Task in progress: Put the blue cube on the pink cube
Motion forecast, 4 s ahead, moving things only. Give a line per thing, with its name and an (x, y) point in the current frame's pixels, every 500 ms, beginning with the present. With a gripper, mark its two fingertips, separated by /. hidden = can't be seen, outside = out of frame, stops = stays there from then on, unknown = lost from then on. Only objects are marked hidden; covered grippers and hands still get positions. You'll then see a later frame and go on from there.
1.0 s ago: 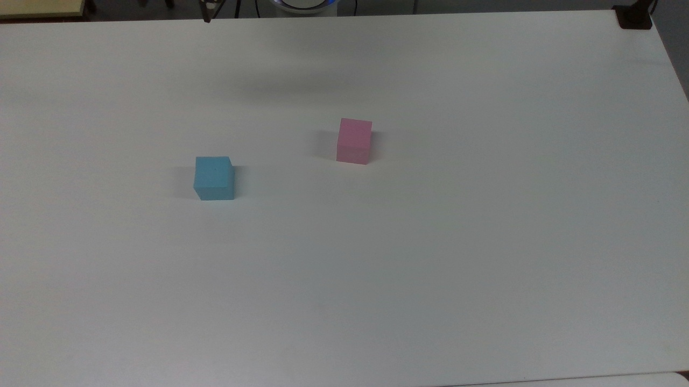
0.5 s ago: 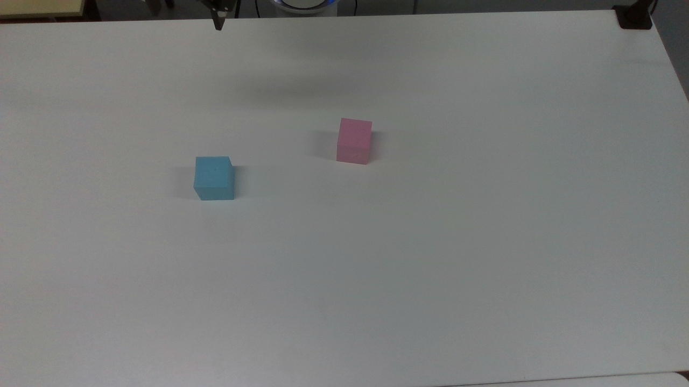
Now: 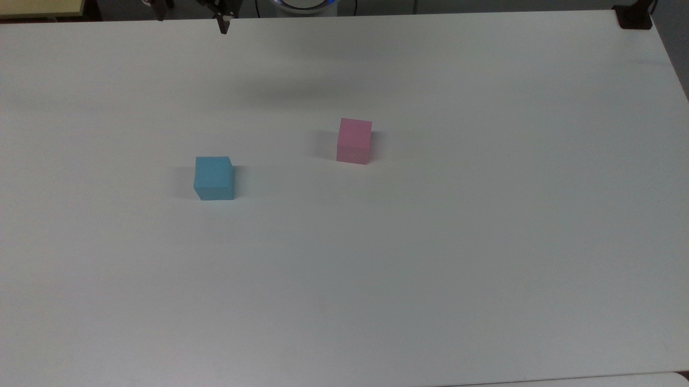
blue cube: (214, 178) (214, 178) (214, 178) (214, 178) (220, 177) (241, 145) (336, 127) (359, 125) (353, 126)
black robot gripper: (160, 20)/(224, 33) (172, 40)/(236, 51) (181, 138)/(239, 144) (184, 181)/(237, 183) (201, 181)/(241, 181) (221, 144)/(260, 145) (318, 128)/(354, 124) (338, 125)/(377, 120) (322, 117)/(372, 117)

